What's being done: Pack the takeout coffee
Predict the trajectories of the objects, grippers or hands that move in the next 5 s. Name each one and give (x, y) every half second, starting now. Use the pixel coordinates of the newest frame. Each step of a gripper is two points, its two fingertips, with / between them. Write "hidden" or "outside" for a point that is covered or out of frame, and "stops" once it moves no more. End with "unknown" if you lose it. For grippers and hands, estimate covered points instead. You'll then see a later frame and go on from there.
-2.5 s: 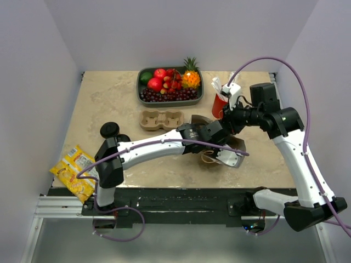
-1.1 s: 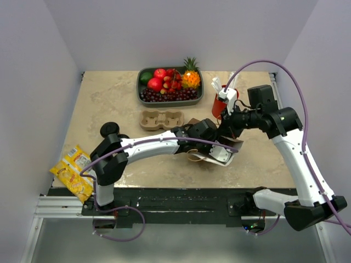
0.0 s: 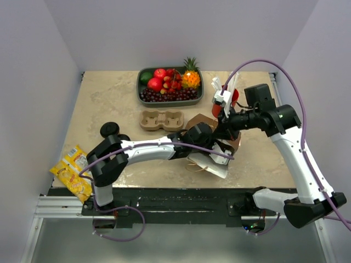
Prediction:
brown paper bag: (213, 145) (208, 145) (207, 146) (208, 146) (207, 144) (206, 140) (205, 135) (204, 136) (202, 139) (200, 139) (195, 141)
cardboard cup carrier: hidden hidden hidden hidden hidden hidden hidden hidden (200, 146) (197, 146) (192, 146)
robot's left gripper: (214, 133)/(212, 139) (205, 136)/(203, 142) (208, 140)/(205, 146) (213, 139)/(210, 145) (211, 136)/(208, 142) (212, 125)/(207, 137) (212, 123)/(209, 143) (212, 126)/(211, 148) (215, 123)/(214, 146) (217, 107)/(218, 134) (183, 77)/(195, 104)
robot's right gripper: (211, 136)/(211, 136) (209, 135)/(209, 134) (211, 140)/(211, 140) (210, 142)/(210, 141) (208, 141)/(208, 141) (210, 138)/(210, 137) (211, 129)/(211, 129) (211, 122)/(211, 121) (213, 117)/(213, 117) (214, 117)/(214, 117) (207, 120)/(208, 120)

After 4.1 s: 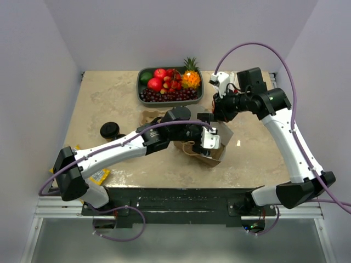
brown paper bag: (203, 138) (199, 140) (196, 142) stops
brown coffee cup with black lid: (121, 145) (121, 145) (121, 145) (121, 145) (121, 145) (121, 145) (121, 145) (121, 145) (121, 145) (122, 146) (130, 137)
cardboard cup carrier: (202, 146) (196, 146) (191, 146) hidden hidden hidden hidden hidden hidden hidden hidden
robot's left gripper: (217, 122)/(215, 145) (214, 97)/(218, 125) (172, 74)/(186, 99) (157, 82)/(171, 104) (142, 100)/(151, 121) (120, 116)/(126, 134) (119, 126)/(124, 142) (118, 129)/(123, 144) (120, 135)/(124, 149) (120, 136)/(124, 148) (125, 137)/(128, 150)
robot's right gripper: (213, 117)/(213, 116) (213, 119)/(213, 119) (205, 116)/(205, 116) (197, 118)/(208, 110) (206, 93)/(218, 80) (212, 87)/(223, 76) (211, 89)/(220, 79) (211, 90)/(220, 79) stops

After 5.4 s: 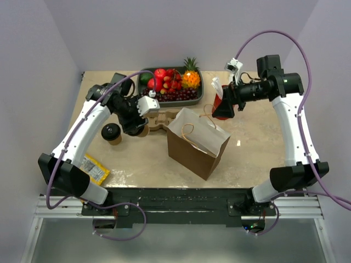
brown paper bag: (197, 144) (197, 144) (198, 140) (201, 137) (206, 138) (203, 137) (204, 137) (207, 134) (208, 131) stops
brown coffee cup with black lid: (138, 128) (144, 108) (160, 100) (177, 98) (187, 111) (199, 122) (203, 129) (208, 129) (209, 121) (208, 114) (205, 114)
cardboard cup carrier: hidden hidden hidden (204, 143) (208, 142) (205, 143) (207, 142) (209, 140) stops
robot's left gripper: (132, 118)/(136, 132) (134, 100)/(141, 114) (144, 83)/(152, 99) (161, 85)/(166, 105) (180, 109)/(180, 130) (187, 110)/(185, 132) (195, 121)/(190, 142) (200, 119)/(194, 139) (201, 111)/(197, 133) (193, 105)/(193, 125) (192, 105)/(192, 125)
robot's right gripper: (212, 115)/(219, 105) (206, 121)/(214, 111) (207, 117)/(208, 117) (213, 116)/(213, 116) (209, 126)/(209, 126) (207, 115)/(207, 114) (208, 116)/(208, 116) (208, 117)/(208, 117) (212, 111)/(213, 111) (214, 110)/(215, 110) (215, 112)/(215, 112)

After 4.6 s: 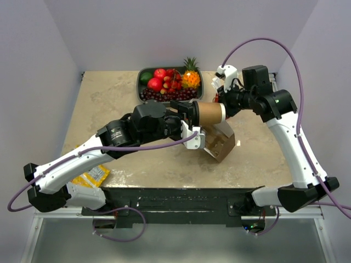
brown coffee cup with black lid: (208, 113) (204, 114) hidden hidden (153, 158) (155, 160) (159, 159) (162, 161) stops
robot's left gripper: (193, 105)/(193, 125) (189, 105)/(189, 126) (147, 115)/(144, 134) (153, 137)/(143, 150) (153, 146)/(144, 158) (157, 149)/(149, 161) (158, 147)/(153, 160) (161, 145)/(155, 163) (164, 132)/(162, 153) (164, 143)/(162, 163) (167, 146)/(164, 165)

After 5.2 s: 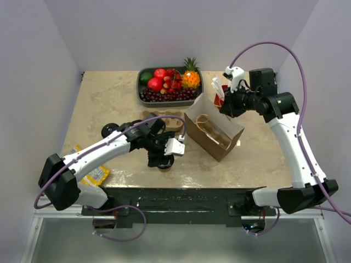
brown paper bag: (213, 128) (214, 127) (214, 127) (214, 127) (214, 128) (213, 129) (214, 123) (218, 128) (217, 129) (216, 129) (219, 133)
brown coffee cup with black lid: (163, 162) (163, 162) (163, 161) (166, 143) (182, 114) (201, 108) (208, 118) (213, 125) hidden hidden hidden
cardboard cup carrier: (212, 136) (213, 136) (213, 136) (213, 136) (213, 137) (211, 137) (218, 128) (223, 130) (222, 133) (221, 135) (222, 140)
robot's left gripper: (167, 148)/(164, 166) (166, 151)/(164, 166) (166, 150)/(163, 165) (167, 137)/(165, 153) (181, 78)/(184, 100) (204, 93)/(206, 114) (204, 106)/(204, 127) (215, 118)/(212, 138) (216, 120)/(215, 140) (217, 118)/(217, 138) (217, 124)/(217, 142)
robot's right gripper: (221, 110)/(221, 110) (220, 110)/(220, 110) (220, 110)/(220, 110) (220, 110)/(220, 110) (220, 109)/(220, 109) (220, 108)/(220, 108) (221, 101)/(221, 101) (220, 114)/(220, 114) (220, 112)/(220, 112) (221, 111)/(221, 111) (222, 116)/(223, 116)

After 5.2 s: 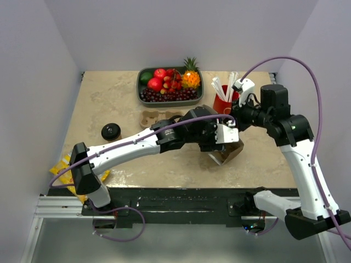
robot's left gripper: (217, 126)/(219, 144) (217, 126)/(220, 143) (223, 122)/(230, 138) (219, 123)/(227, 137) (216, 132)/(222, 147) (226, 140)/(227, 157) (234, 144)/(231, 160) (236, 141)/(233, 157) (233, 138)/(230, 155) (231, 142)/(227, 158) (229, 142)/(223, 159)
robot's right gripper: (225, 120)/(225, 120) (228, 124)/(228, 124) (231, 124)/(231, 124) (232, 119)/(232, 119) (231, 127)/(231, 127) (230, 134)/(230, 134) (230, 134)/(230, 133) (230, 133)/(230, 133) (229, 128)/(229, 128) stops

